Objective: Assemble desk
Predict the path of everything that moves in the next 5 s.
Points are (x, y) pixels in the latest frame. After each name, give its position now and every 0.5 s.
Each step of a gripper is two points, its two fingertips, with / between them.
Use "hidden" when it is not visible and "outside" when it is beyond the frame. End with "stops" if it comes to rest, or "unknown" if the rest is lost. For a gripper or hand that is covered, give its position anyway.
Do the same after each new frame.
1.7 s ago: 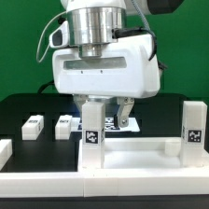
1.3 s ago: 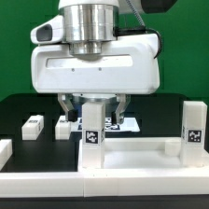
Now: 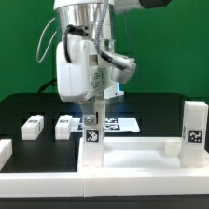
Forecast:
white desk top: (144, 159) (143, 159) (142, 159) (142, 159) (142, 159) (142, 159) (142, 159) (142, 159) (142, 159) (139, 158) (135, 157)
white desk leg: (94, 134) (92, 134) (91, 135) (91, 135) (91, 135) (91, 135) (91, 135) (91, 135) (91, 135) (88, 133) (86, 133)
white desk leg: (194, 134) (192, 134) (191, 134) (191, 134) (191, 134) (191, 134) (191, 134) (191, 134) (191, 134) (188, 134) (186, 133)
gripper: (96, 119)/(92, 123) (95, 120)/(88, 124) (98, 119)/(85, 126) (122, 91)/(111, 94) (129, 94)/(123, 98) (137, 100)/(133, 108) (127, 113)/(128, 123) (135, 137)/(135, 152) (137, 141)/(137, 150) (137, 144)/(137, 146) (137, 144)/(137, 146)

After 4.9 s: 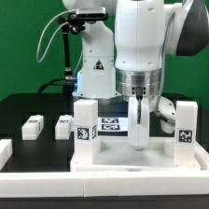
white desk top: (136, 157) (129, 155) (118, 152) (124, 151) (127, 151) (131, 151) (131, 151) (122, 149) (126, 152) (126, 152) (134, 153)
white desk leg: (86, 132) (90, 135) (98, 135) (122, 133) (143, 130) (163, 127) (178, 123) (169, 119) (170, 118) (173, 119) (174, 119)
white desk leg: (186, 134) (183, 130) (171, 122) (168, 117) (153, 115) (137, 114) (120, 113) (100, 113) (90, 116) (95, 115) (93, 117)
gripper: (137, 144)/(137, 146) (122, 140)/(123, 142) (105, 139)/(107, 140) (97, 140)/(100, 140) (107, 145)/(110, 145) (99, 147)/(102, 147) (98, 154)/(101, 154) (96, 152)/(98, 152) (125, 156)/(126, 155) (122, 157)/(123, 156) (141, 155)/(142, 154)

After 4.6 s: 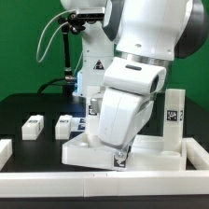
white desk top: (126, 152) (134, 154) (136, 157) stops
white desk leg: (95, 115) (93, 117) (93, 121) stops
gripper: (122, 157)/(123, 156) (143, 157)/(143, 155) (138, 163)/(139, 160) (135, 169)/(139, 156) (133, 168)/(137, 155) (91, 121)/(106, 112) (87, 121)/(111, 116) (10, 103)/(48, 103) outside/(33, 102) (1, 105)/(33, 110) (6, 102)/(33, 111)

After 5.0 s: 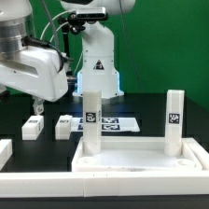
white desk top: (136, 158) (136, 158) (136, 158) (136, 158) (136, 158) (136, 158) (136, 158) (137, 158) (139, 159) stops
gripper: (6, 102)/(33, 111) (10, 109)/(37, 111) (16, 110)/(43, 110) (18, 101)/(44, 100) (30, 106)/(55, 106) (35, 110)/(60, 110) (41, 115)/(65, 118) (42, 118)/(67, 121) (44, 120)/(69, 124) (46, 125)/(70, 129) (45, 125)/(70, 129)

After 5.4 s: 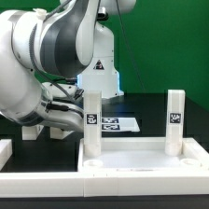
white desk leg: (63, 127) (62, 111) (62, 95) (64, 82) (83, 76) (125, 64) (128, 67) (142, 76) (154, 83) (165, 90) (187, 108)
gripper: (52, 126)/(62, 128) (52, 126)/(62, 128) (50, 113)/(61, 114) (49, 72)/(60, 73) (77, 64)/(89, 65) (113, 49)/(126, 49) (116, 44)/(132, 44) (132, 46)/(149, 45) (147, 50)/(165, 50) (162, 58)/(181, 58) (180, 78)/(198, 78)

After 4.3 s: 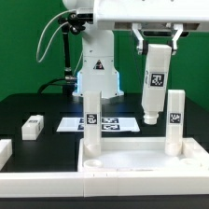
white desk leg: (156, 83) (178, 101) (188, 115) (195, 124) (194, 130) (193, 131) (191, 132) stops
gripper: (148, 52)/(167, 52) (180, 74)/(198, 74) (179, 84)/(197, 84) (189, 93)/(207, 93) (188, 100)/(206, 100) (188, 104)/(206, 104) (178, 104)/outside (176, 104)/outside (167, 78)/(206, 80) (169, 79)/(207, 83) (169, 80)/(207, 83)

